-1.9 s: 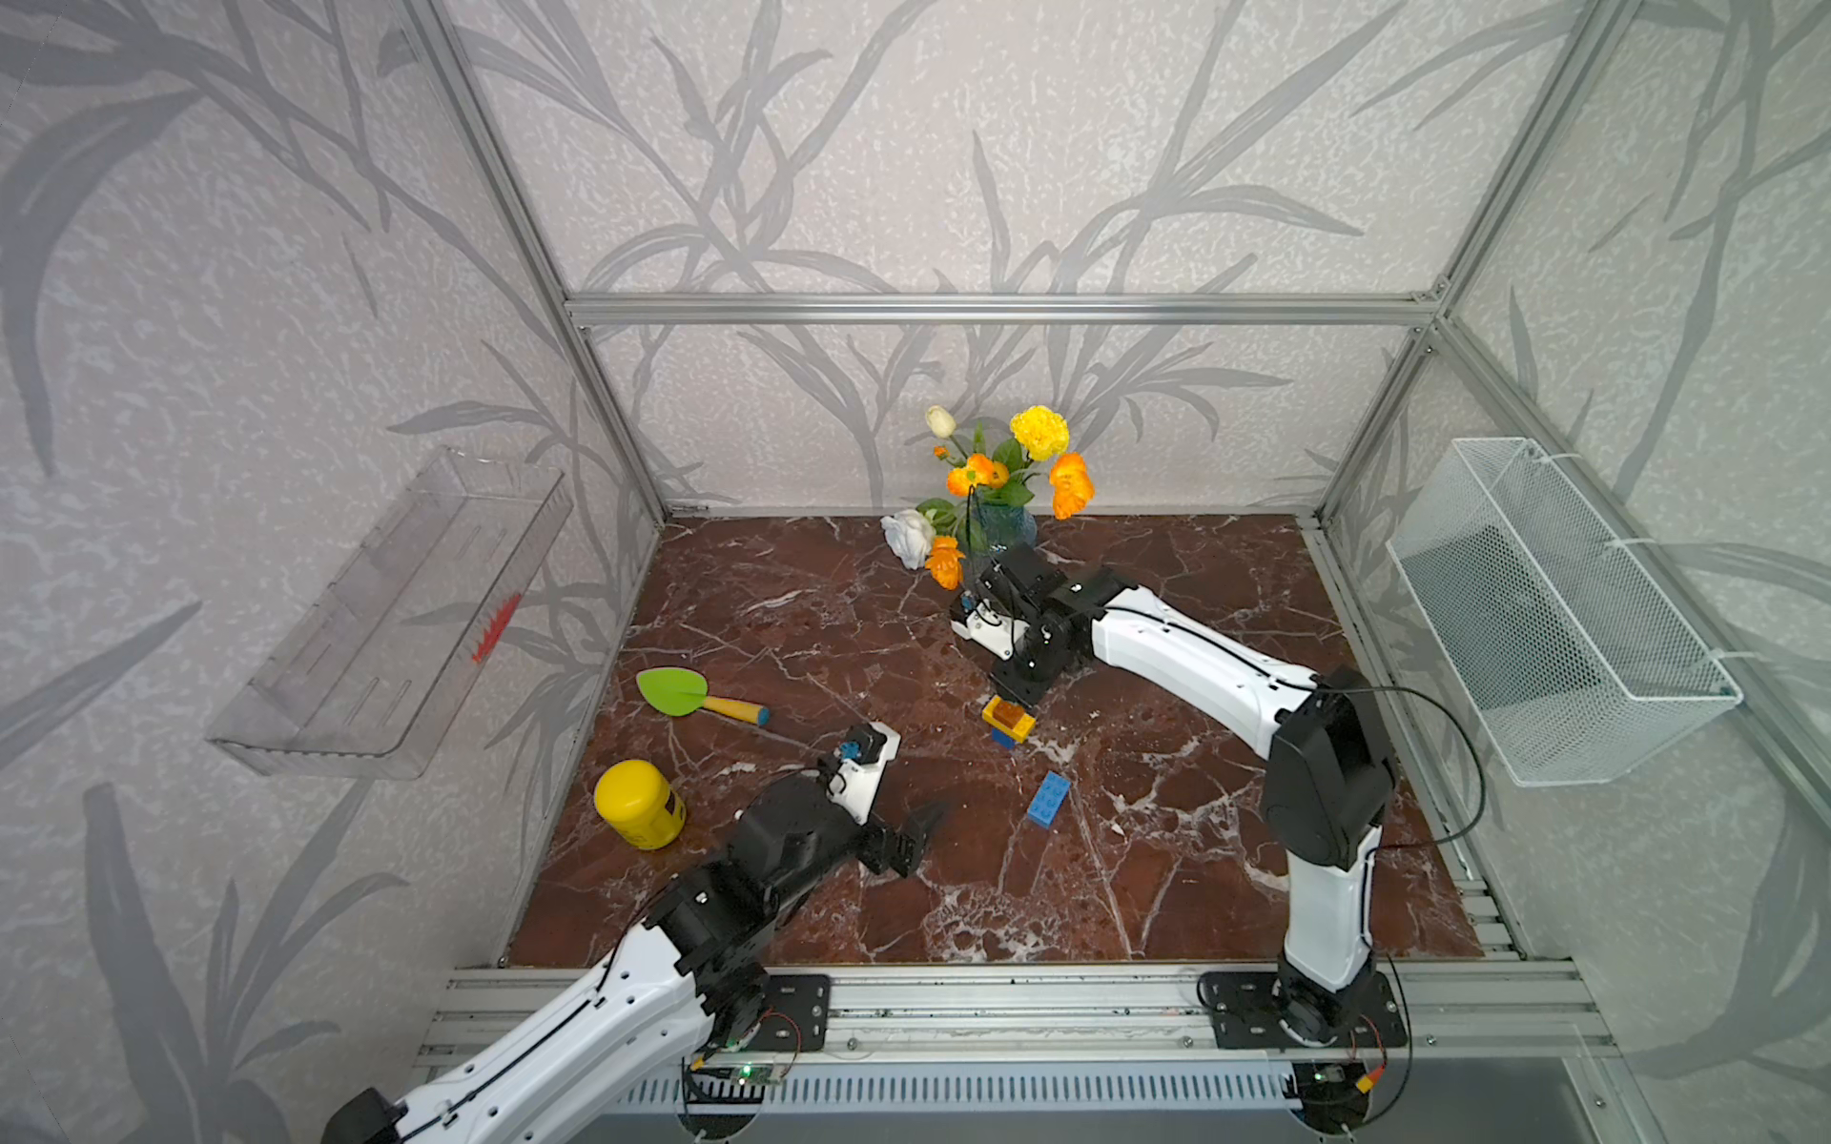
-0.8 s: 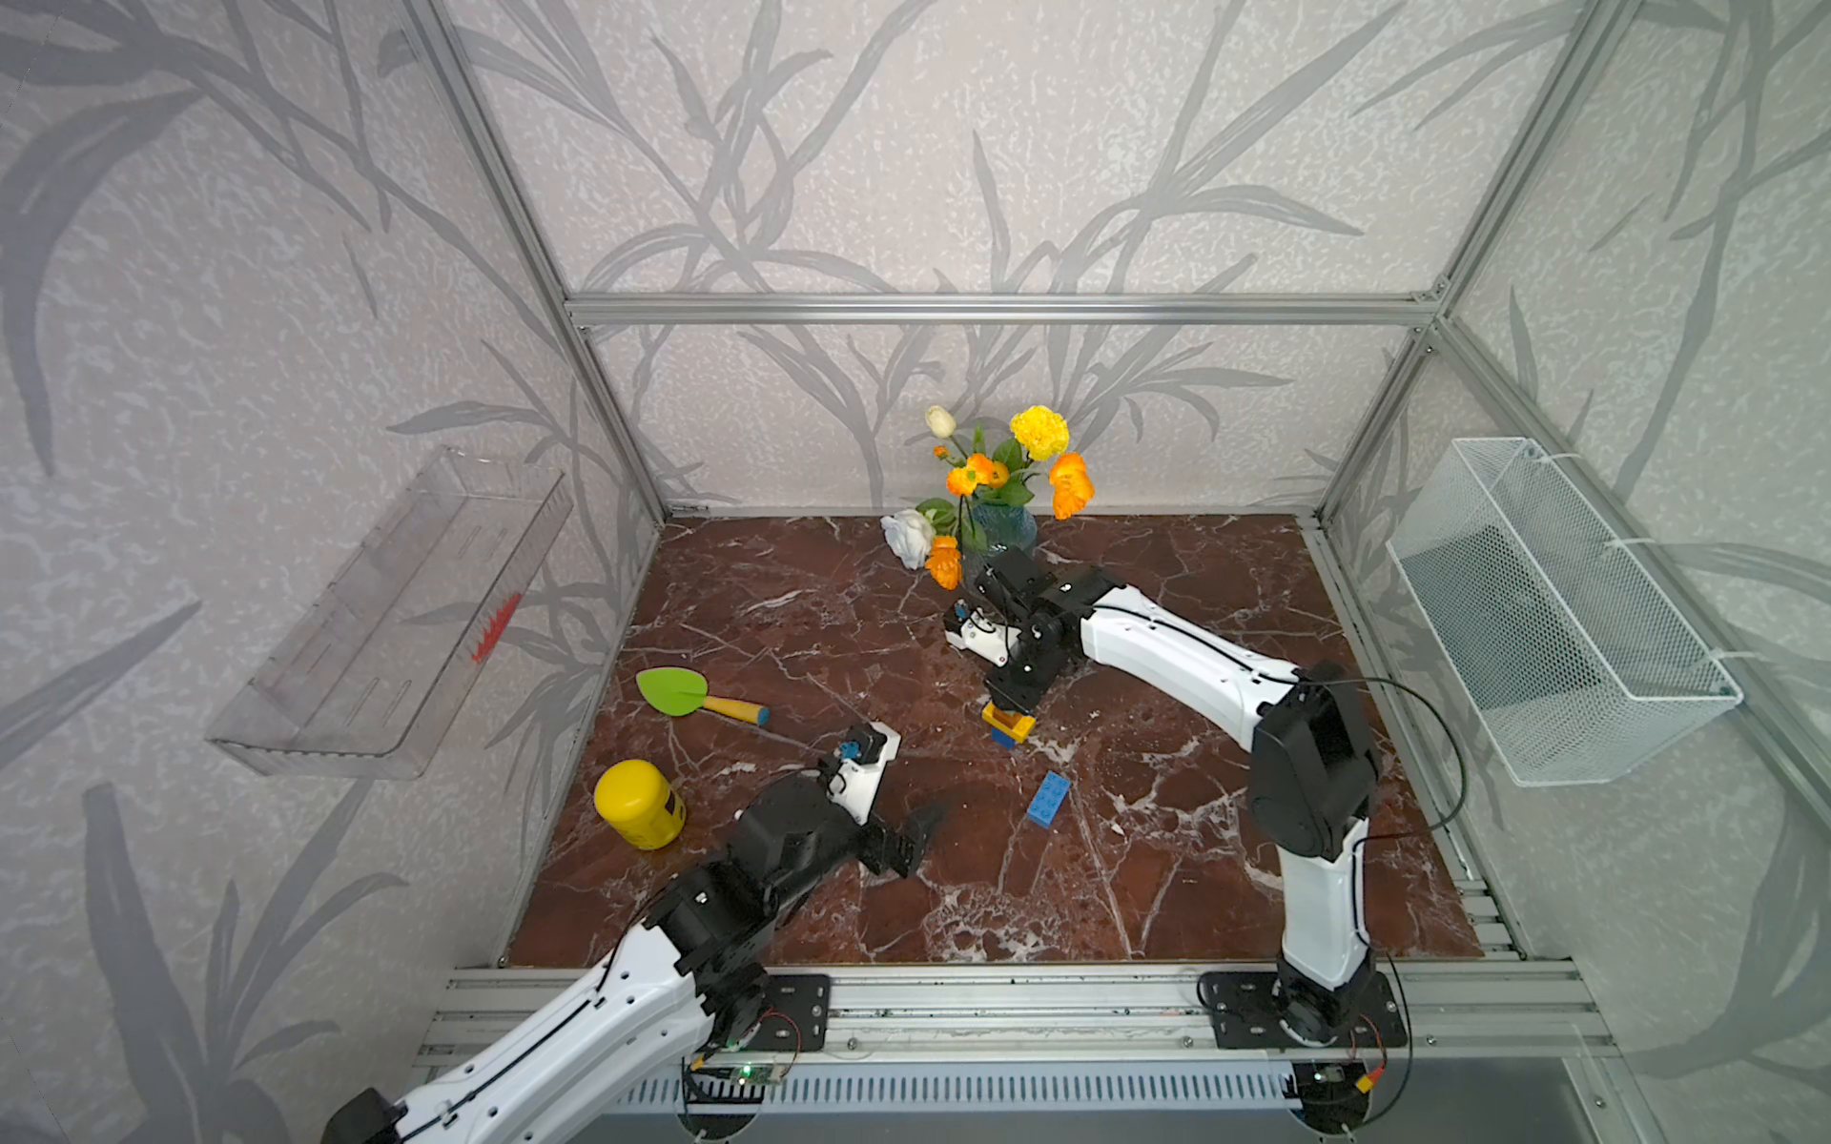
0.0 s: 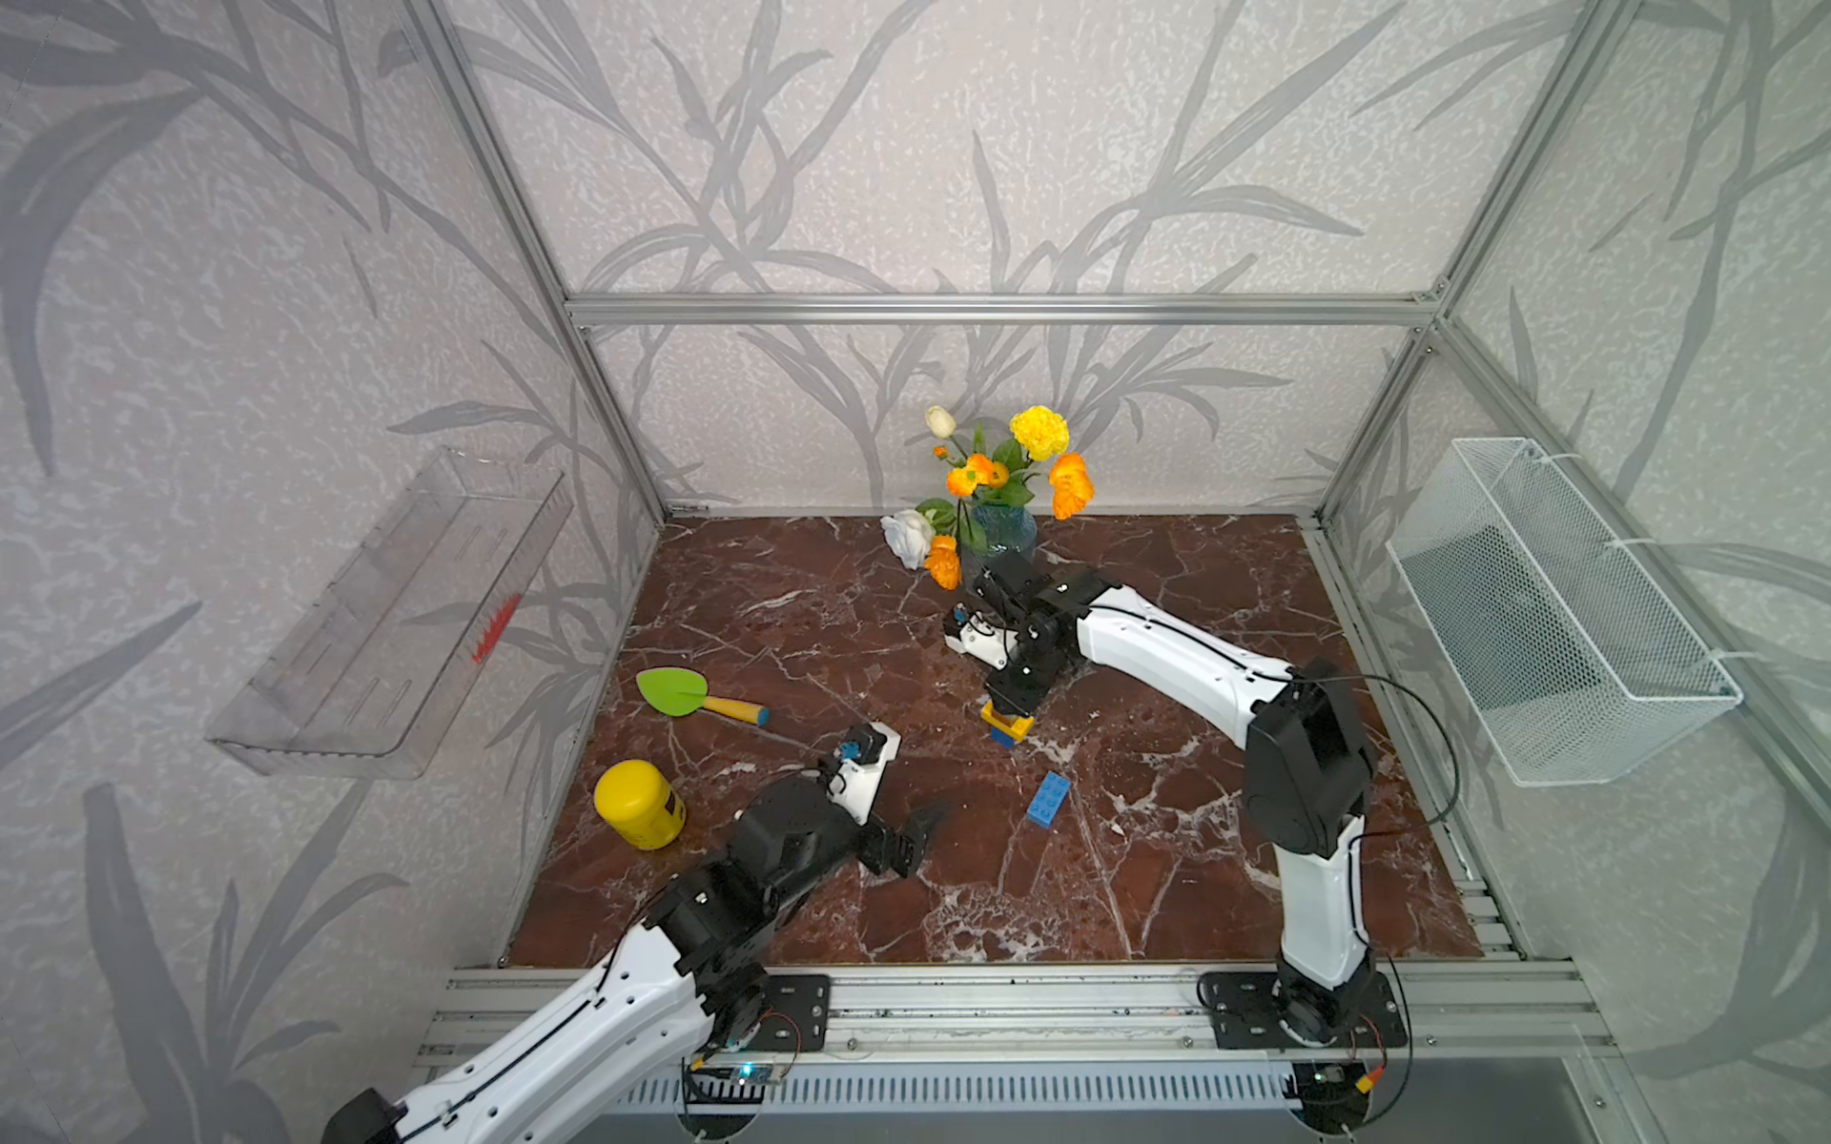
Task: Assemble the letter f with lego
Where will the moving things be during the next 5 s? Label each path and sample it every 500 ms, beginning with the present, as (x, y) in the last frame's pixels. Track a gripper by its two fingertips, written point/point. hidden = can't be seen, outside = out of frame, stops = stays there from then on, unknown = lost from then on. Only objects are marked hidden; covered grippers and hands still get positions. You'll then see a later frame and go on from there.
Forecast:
right gripper: (1001, 712)/(1027, 701) (999, 712)/(1025, 701) (998, 712)/(1024, 701) (998, 712)/(1024, 701) (1001, 715)/(1027, 704) (1004, 720)/(1030, 709) (1007, 723)/(1033, 712) (1007, 724)/(1033, 712) (1021, 747)/(1053, 732) (1064, 826)/(1088, 801) (1058, 858)/(1078, 827)

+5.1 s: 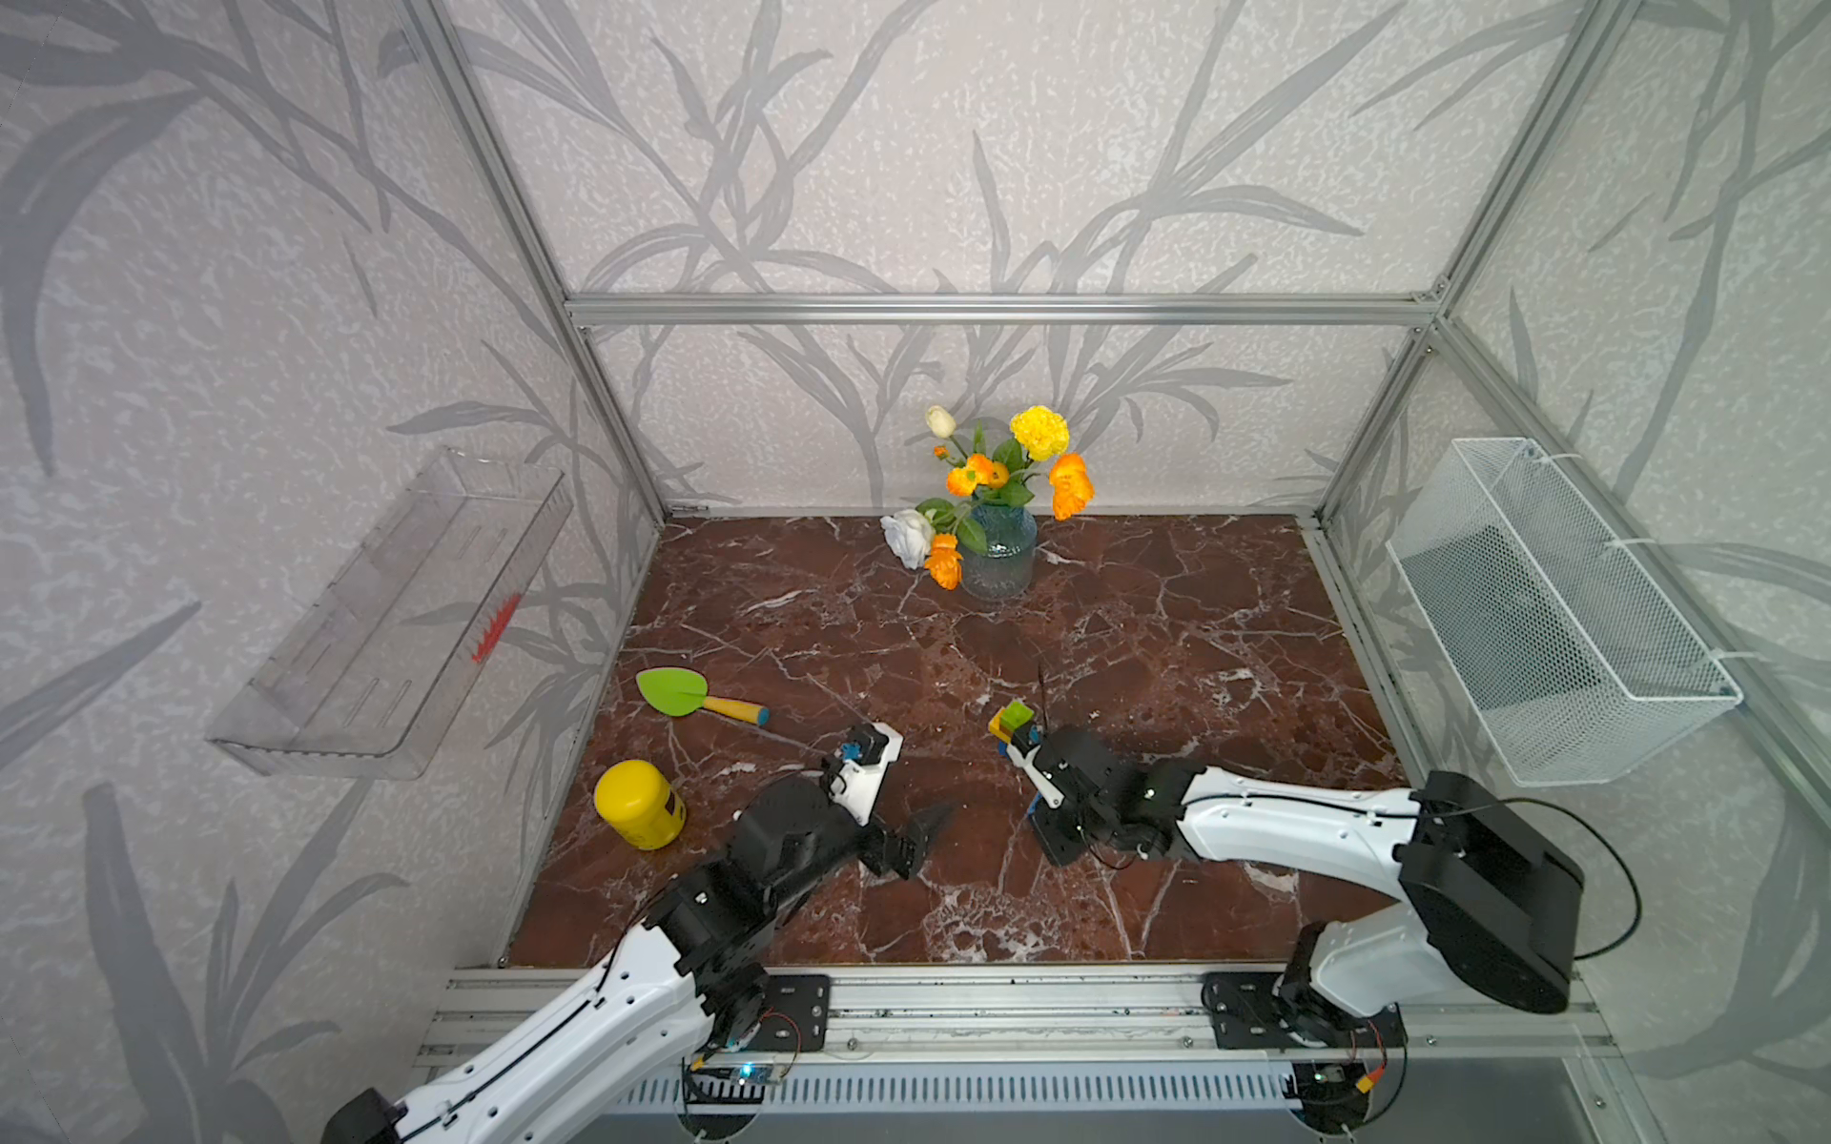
right gripper: (1050, 858)/(1070, 827) (1026, 851)/(1046, 822) (1025, 849)/(1045, 820) (1049, 844)/(1067, 817) (1087, 830)/(1110, 810) (1076, 801)/(1108, 786) (1071, 794)/(1103, 779) stops

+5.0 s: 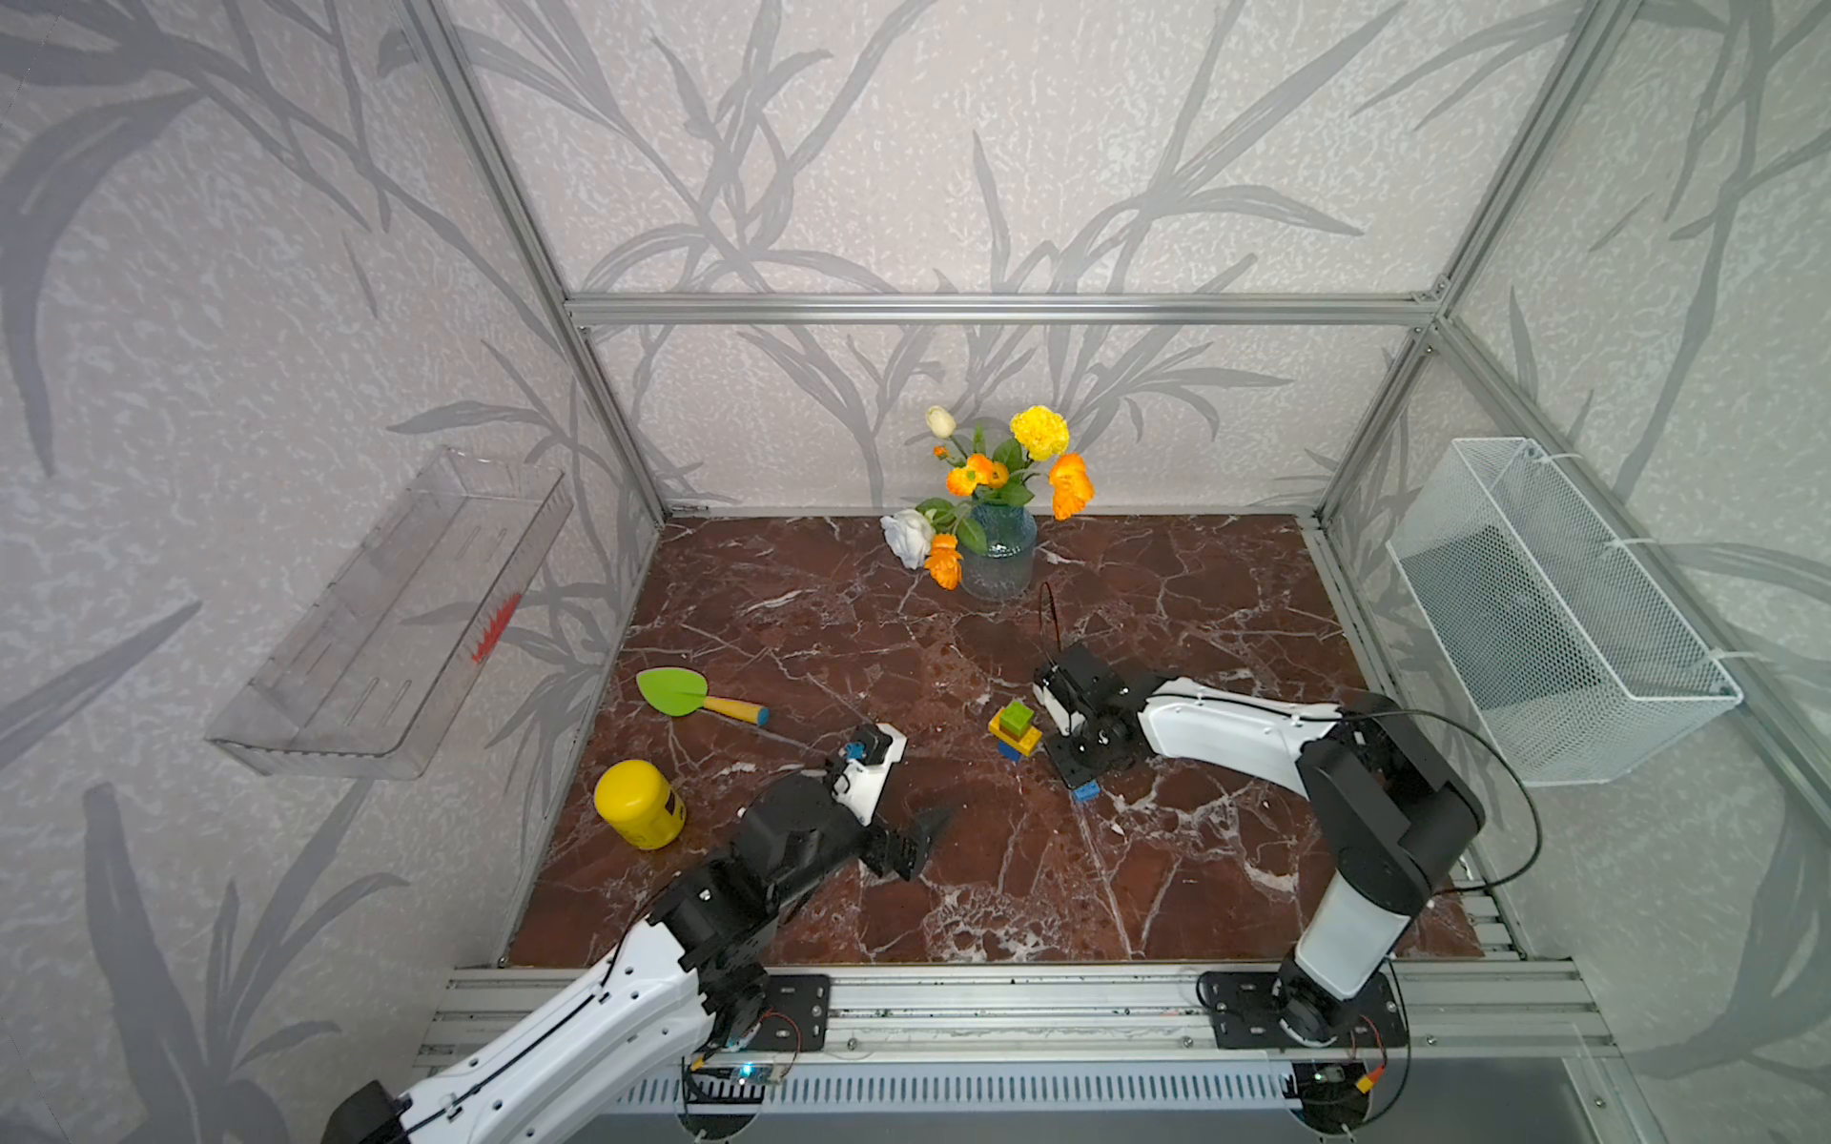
long light blue lego brick: (1079, 778) (1087, 766) (1079, 712) (1057, 701) (1030, 704) stops
right gripper: (1064, 784)/(1093, 772) (1073, 772)/(1102, 761) (1067, 721)/(1096, 704) (1046, 707)/(1072, 693) (1016, 712)/(1041, 695) stops

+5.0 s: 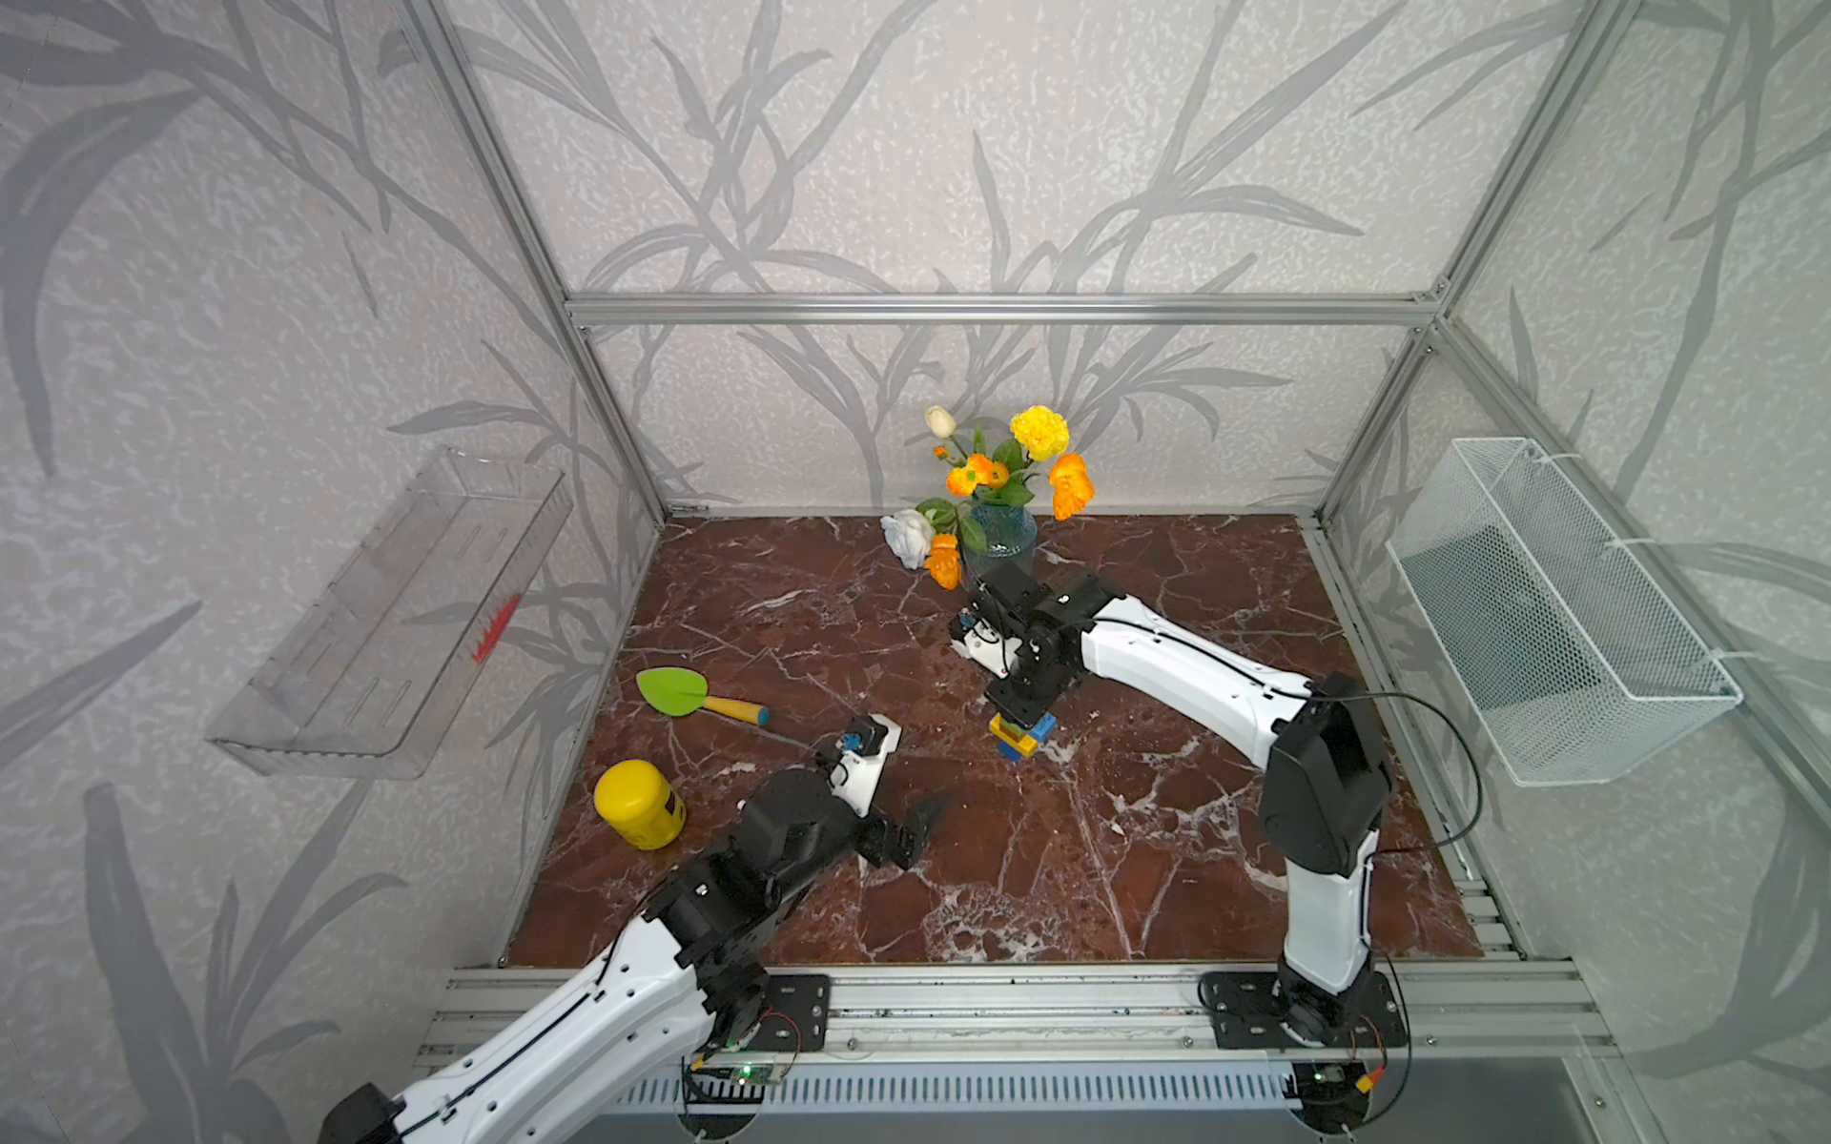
right gripper: (1016, 724)/(1041, 706) (1014, 724)/(1039, 706) (1013, 724)/(1039, 706) (1013, 724)/(1039, 706) (1014, 724)/(1040, 706) (1016, 725)/(1043, 708) (1018, 729)/(1046, 711) (1030, 738)/(1056, 721) (1041, 746)/(1067, 729) stops

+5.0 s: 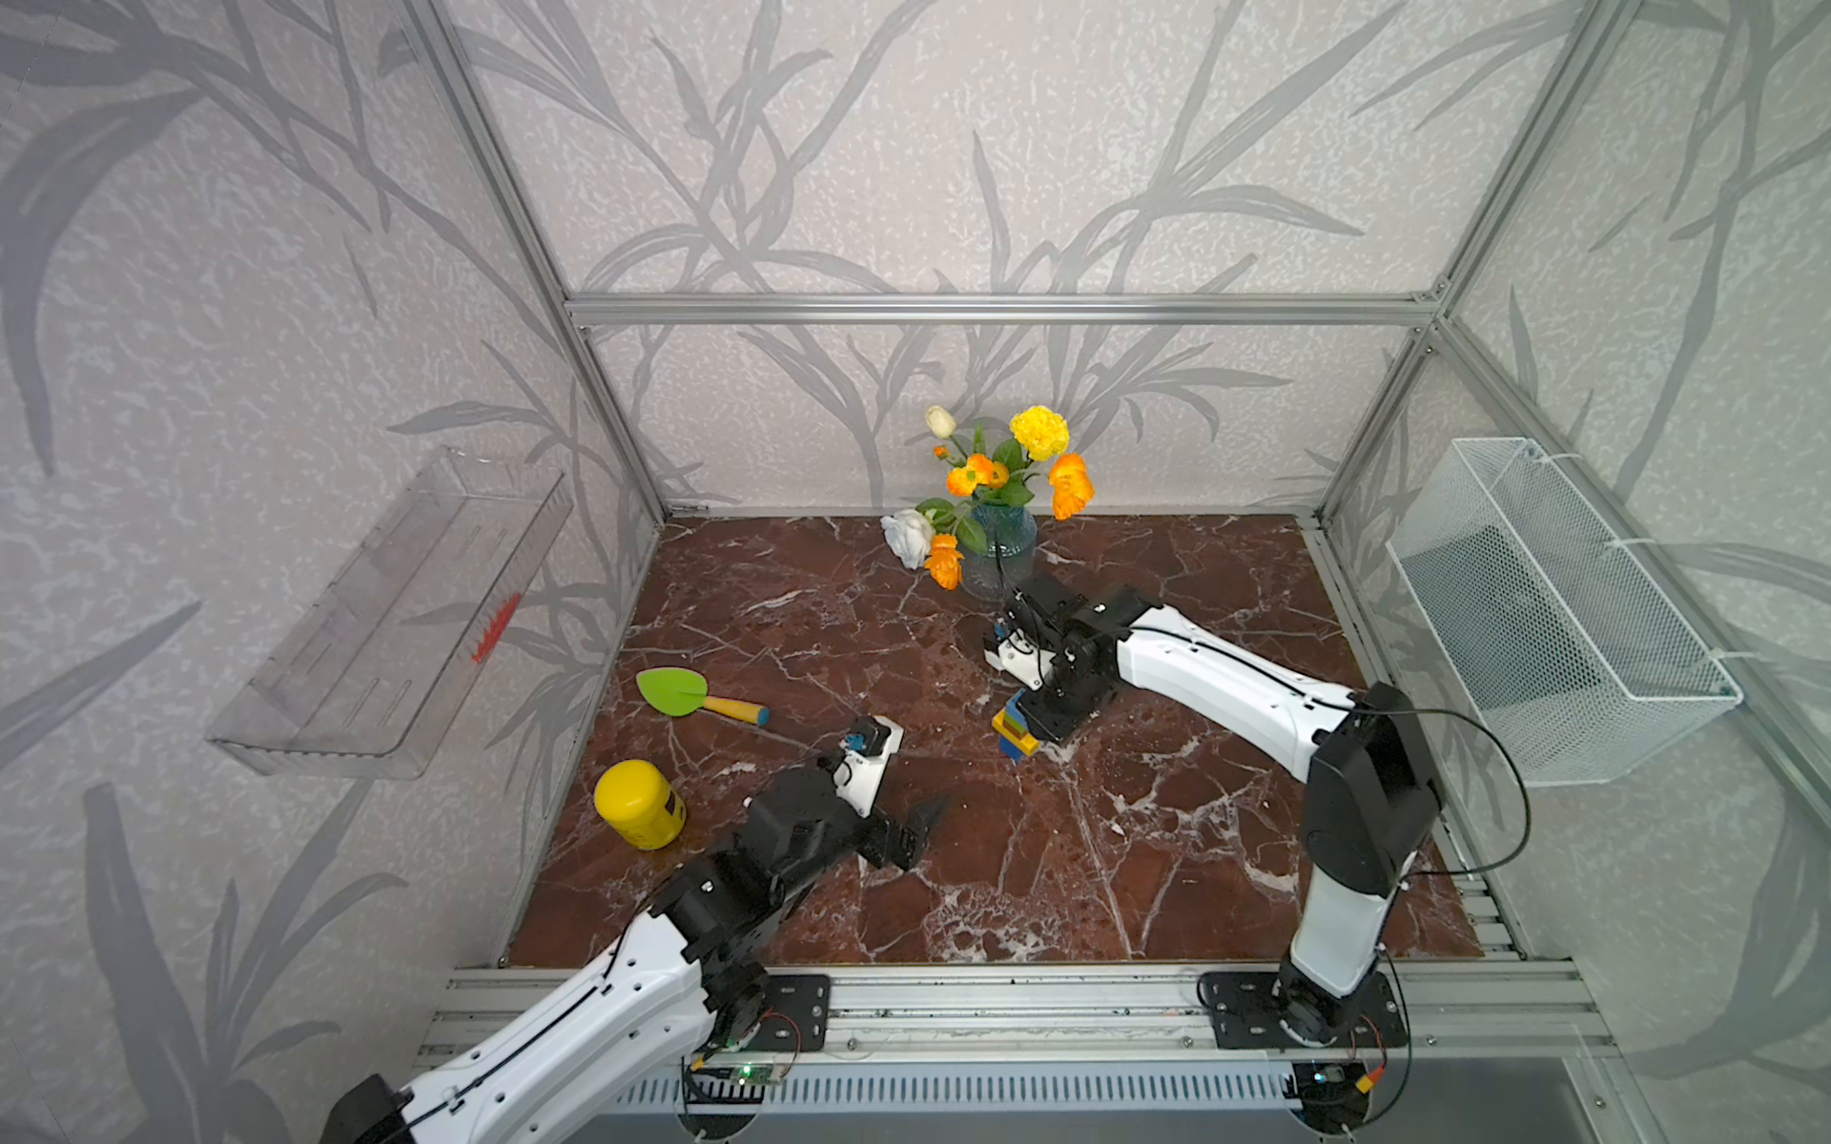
left gripper: (941, 804)/(915, 858) (941, 804)/(915, 858) (941, 804)/(915, 858) (941, 804)/(915, 858) (941, 804)/(915, 858) (941, 804)/(915, 858) (941, 804)/(915, 858) (941, 804)/(915, 858) (941, 804)/(915, 858) (940, 803)/(915, 856) (912, 755)/(901, 805)
right gripper: (1047, 741)/(1073, 724) (1056, 721)/(1070, 692) (1047, 724)/(1061, 692) (1044, 727)/(1055, 694) (1044, 730)/(1052, 697) (1054, 734)/(1063, 706) (1059, 742)/(1071, 718) (1041, 754)/(1052, 737) (1035, 739)/(1043, 719) (1026, 709)/(1035, 688) (1077, 682)/(1086, 662)

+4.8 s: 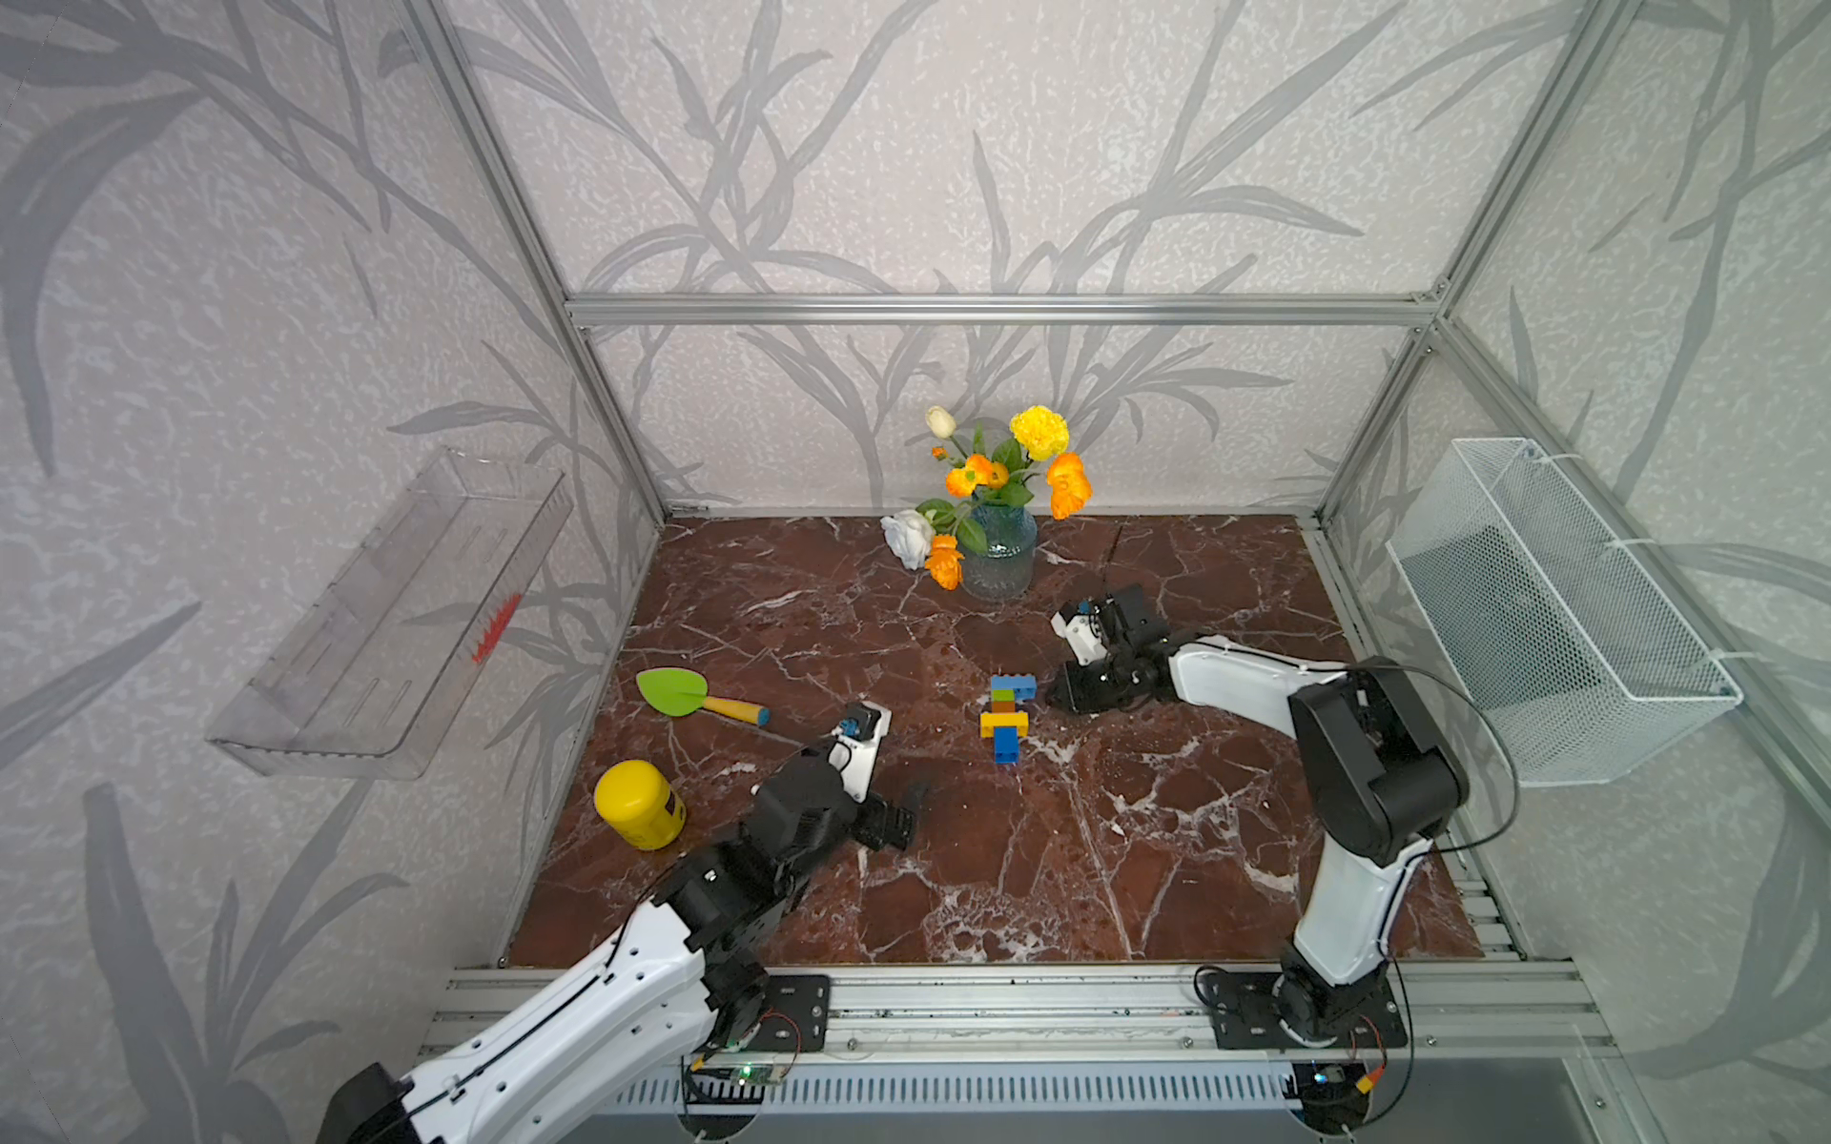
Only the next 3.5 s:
left gripper: (927, 792)/(910, 841) (881, 681)/(884, 732) (826, 666)/(829, 712) (795, 673)/(798, 713) (807, 675)/(810, 717) stops
right gripper: (1047, 704)/(1056, 681) (1136, 638)/(1147, 623) (1166, 648)/(1172, 631) (1187, 670)/(1190, 650) (1186, 697)/(1184, 665) (1180, 714)/(1174, 671) stops

